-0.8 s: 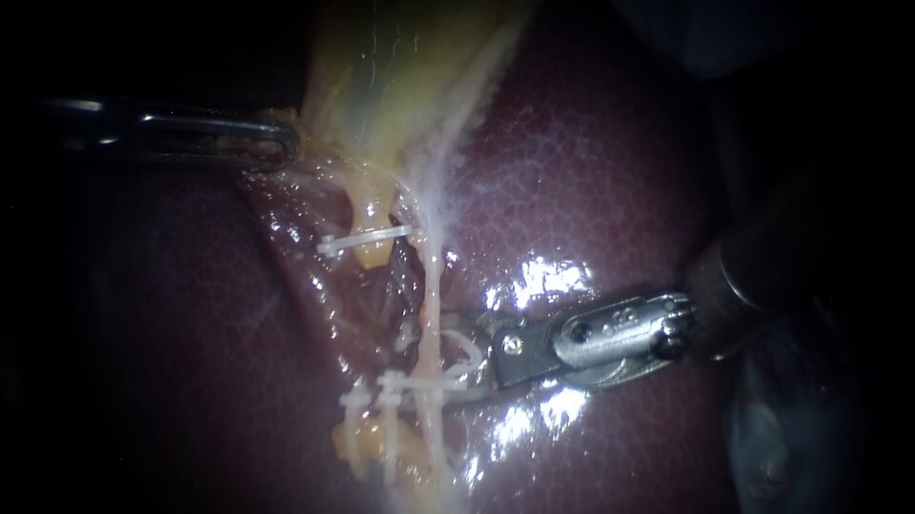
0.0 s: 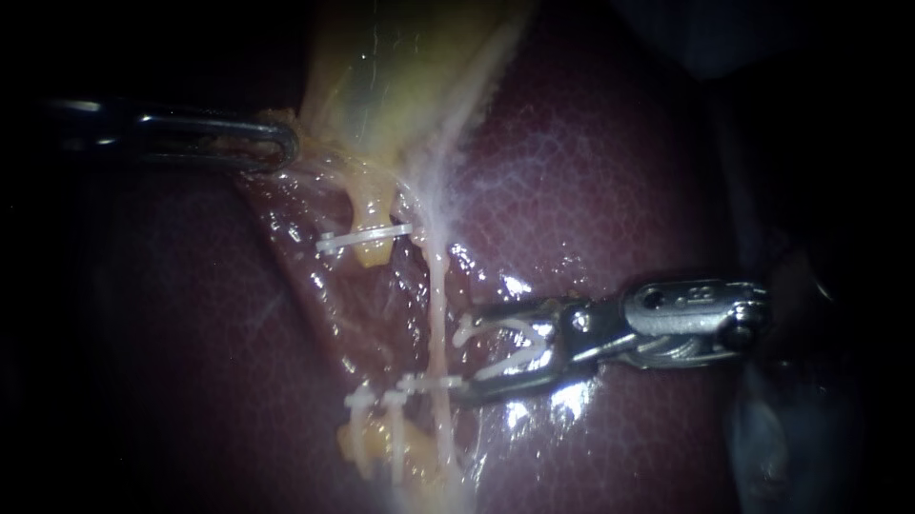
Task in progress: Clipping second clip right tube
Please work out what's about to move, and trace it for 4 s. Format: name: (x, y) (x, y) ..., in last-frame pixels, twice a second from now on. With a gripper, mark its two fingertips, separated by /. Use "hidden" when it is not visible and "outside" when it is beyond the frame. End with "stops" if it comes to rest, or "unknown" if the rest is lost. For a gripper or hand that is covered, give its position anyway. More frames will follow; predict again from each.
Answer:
white surgical clip: (500, 350) (497, 345) (493, 340) (482, 338) (460, 340) (437, 347) (422, 360) (420, 367) (416, 367)
thin pink tube: (440, 350) (437, 349) (433, 349) (426, 348) (414, 347) (414, 348) (424, 349) (429, 350) (436, 352)
right gripper: (457, 323)/(460, 395) (454, 319)/(452, 387) (451, 316)/(443, 378) (441, 316)/(429, 373) (421, 321)/(408, 375) (396, 329)/(386, 380) (374, 342)/(371, 391) (369, 353)/(370, 399) (362, 361)/(366, 395)

